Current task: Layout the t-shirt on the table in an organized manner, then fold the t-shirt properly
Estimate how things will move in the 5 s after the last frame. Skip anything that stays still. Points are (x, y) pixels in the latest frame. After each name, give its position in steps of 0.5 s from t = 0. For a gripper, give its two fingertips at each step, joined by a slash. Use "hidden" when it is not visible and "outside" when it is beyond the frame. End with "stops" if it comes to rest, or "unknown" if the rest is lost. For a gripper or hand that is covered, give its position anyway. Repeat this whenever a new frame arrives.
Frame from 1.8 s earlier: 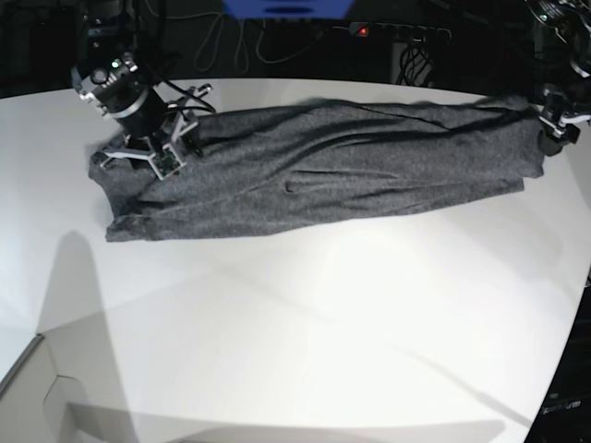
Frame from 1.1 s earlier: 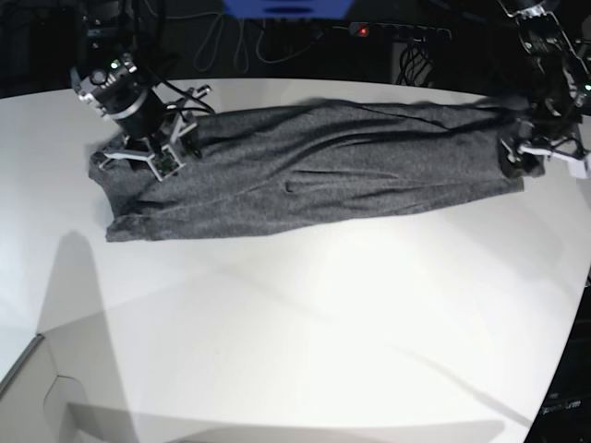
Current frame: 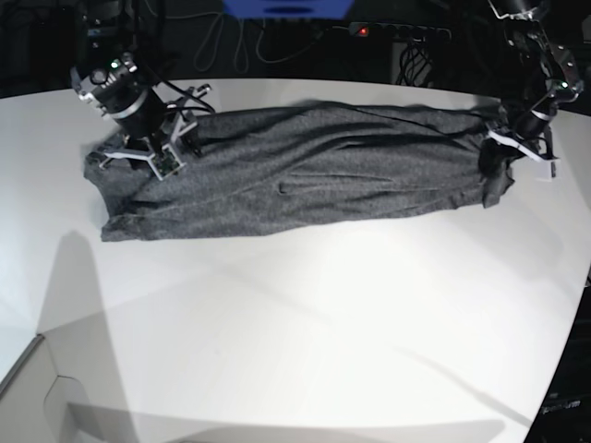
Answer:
grey t-shirt: (294, 170) (328, 171) (355, 173) (346, 174) (323, 174) (313, 174) stops
robot's left gripper: (487, 161)/(479, 163) (526, 174)/(520, 176) (557, 197)/(550, 198) (514, 202)/(506, 204) (416, 209)/(407, 207) (389, 211)/(379, 209) (374, 205)/(363, 202) (405, 227)/(375, 221) (362, 196)/(342, 190) (408, 208)/(386, 204) (493, 172)/(475, 174)
robot's right gripper: (198, 154)/(178, 167) (200, 154)/(179, 167) (201, 154)/(181, 167) (201, 155)/(181, 168) (200, 155)/(180, 168) (200, 156)/(180, 169) (200, 156)/(180, 169) (200, 154)/(180, 167) (200, 155)/(180, 167) (163, 174)/(131, 185) (170, 194)/(134, 201)

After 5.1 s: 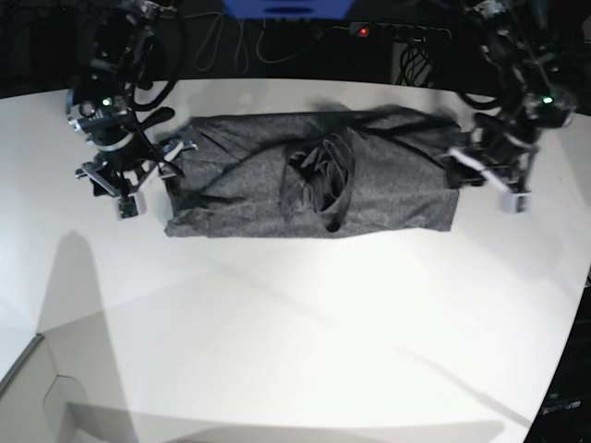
grey t-shirt: (312, 174) (308, 174) (308, 174) (307, 174) (307, 174) (307, 174) (314, 174) (319, 174) (325, 176) (342, 181) (380, 177)
robot's left gripper: (471, 181)/(453, 182) (344, 185)/(326, 181) (356, 198)/(336, 192) (506, 175)/(490, 180) (528, 163)/(514, 168) (528, 170)/(514, 176) (539, 169)/(525, 176) (534, 157)/(521, 165) (483, 168)/(482, 168) (431, 186)/(431, 186) (430, 184)/(430, 185)
robot's right gripper: (175, 192)/(140, 199) (161, 176)/(126, 184) (156, 174)/(120, 181) (170, 218)/(135, 221) (189, 205)/(157, 205) (191, 201)/(160, 200) (227, 192)/(206, 192) (232, 189)/(222, 190) (227, 216)/(223, 217) (275, 218)/(270, 220) (408, 196)/(405, 201)

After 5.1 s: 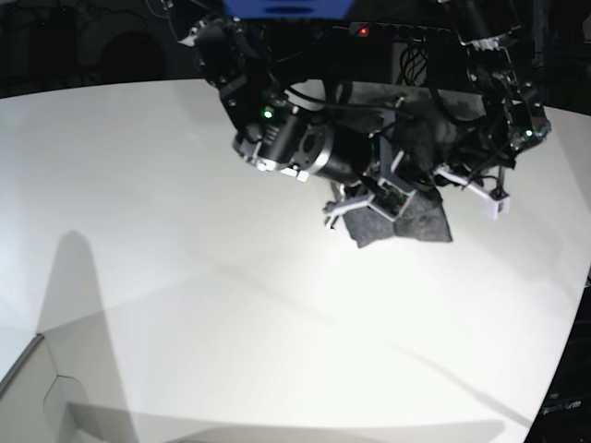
grey t-shirt: (390, 175) (382, 178) (378, 178) (375, 176) (373, 175) (374, 175) (379, 175) (379, 175) (379, 175) (370, 174) (363, 173)
robot's left gripper: (433, 180)/(433, 180) (453, 168)/(453, 168) (528, 148)/(528, 148) (548, 141)/(548, 141) (551, 146)/(551, 146) (562, 136)/(562, 136) (572, 139)/(572, 140) (568, 146)/(568, 146) (568, 145)/(568, 145) (568, 150)/(568, 150) (559, 151)/(559, 151)
robot's right gripper: (427, 185)/(424, 190) (424, 203)/(420, 208) (434, 182)/(422, 203) (373, 223)/(343, 253) (322, 192)/(317, 196) (426, 103)/(425, 106) (385, 165)/(384, 168) (361, 204)/(344, 221) (357, 208)/(354, 210) (307, 187)/(304, 189) (307, 205)/(304, 208)

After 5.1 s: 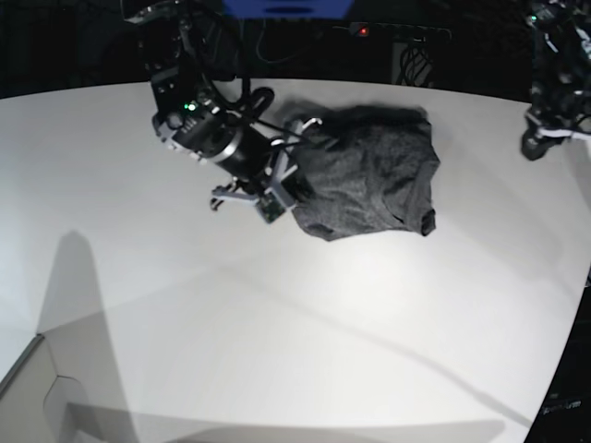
grey t-shirt: (362, 173) (361, 173) (361, 173) (363, 173) (365, 172) (366, 170) (365, 170) (364, 170) (352, 171) (315, 173) (269, 177)
robot's left gripper: (534, 155)/(534, 156) (441, 155)/(414, 166) (431, 153)/(410, 161) (419, 161)/(417, 161) (441, 145)/(440, 146) (437, 139)/(432, 142) (460, 141)/(426, 157) (448, 171)/(412, 189) (410, 186)/(382, 197) (353, 196)/(345, 195) (292, 227)/(286, 221)
robot's right gripper: (311, 196)/(308, 198) (300, 174)/(297, 177) (295, 173)/(292, 175) (295, 173)/(292, 175) (294, 170)/(291, 173) (296, 169)/(293, 171) (283, 168)/(280, 171) (233, 179)/(229, 181) (213, 180)/(210, 182) (107, 178)/(104, 179) (40, 126)/(37, 126)

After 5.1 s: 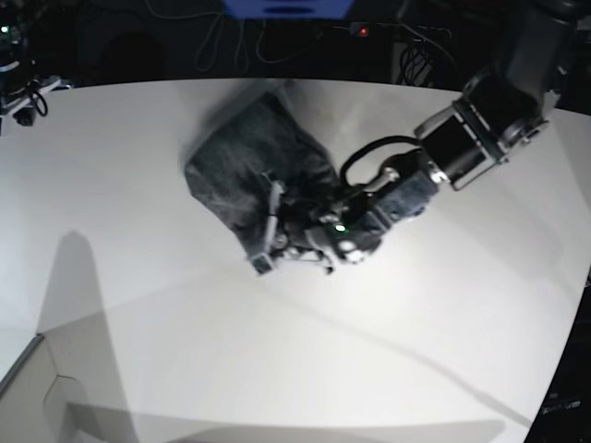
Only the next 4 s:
grey t-shirt: (260, 177) (245, 169) (237, 170) (239, 179) stops
robot's left gripper: (275, 221)/(270, 214) (228, 218)/(228, 209) (221, 208)/(223, 193) (219, 256)/(218, 233) (373, 302)/(359, 283) (514, 118)/(501, 113) outside outside (394, 10)/(394, 10)
robot's right gripper: (32, 121)/(29, 121) (14, 88)/(11, 88) (26, 71)/(23, 70) (26, 71)/(23, 71) (27, 71)/(25, 71) (65, 34)/(63, 33) (151, 12)/(149, 11) outside outside

